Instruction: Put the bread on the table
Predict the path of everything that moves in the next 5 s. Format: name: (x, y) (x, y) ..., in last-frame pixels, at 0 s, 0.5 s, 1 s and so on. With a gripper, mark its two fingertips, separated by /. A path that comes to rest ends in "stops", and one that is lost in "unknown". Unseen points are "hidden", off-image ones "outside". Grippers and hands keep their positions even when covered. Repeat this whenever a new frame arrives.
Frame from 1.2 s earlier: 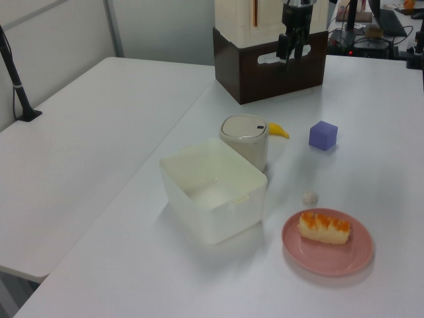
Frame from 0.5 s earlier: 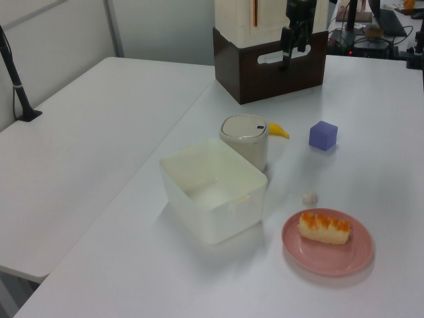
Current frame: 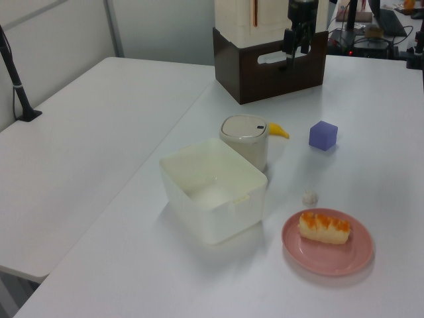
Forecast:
bread with orange topping: (324, 229) (324, 229) (324, 229) (324, 229) (324, 229) (324, 229) (324, 229) (324, 230) (322, 220) (317, 177) (311, 150)
gripper: (305, 53)/(291, 65) (309, 51)/(297, 63) (310, 56)/(300, 69) (307, 84)/(300, 98) (303, 122)/(298, 140) (312, 160)/(309, 182) (321, 199)/(319, 224) (319, 220)/(318, 244) (319, 222)/(318, 239) (309, 163)/(309, 178) (313, 139)/(313, 151)

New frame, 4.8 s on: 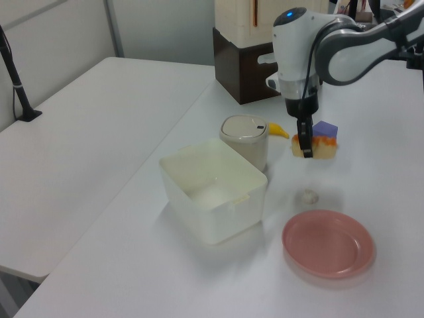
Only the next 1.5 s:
bread with orange topping: (314, 146) (305, 156) stops
gripper: (310, 143)/(309, 156) (315, 136)/(313, 155) (300, 92)/(294, 109) (315, 54)/(304, 68)

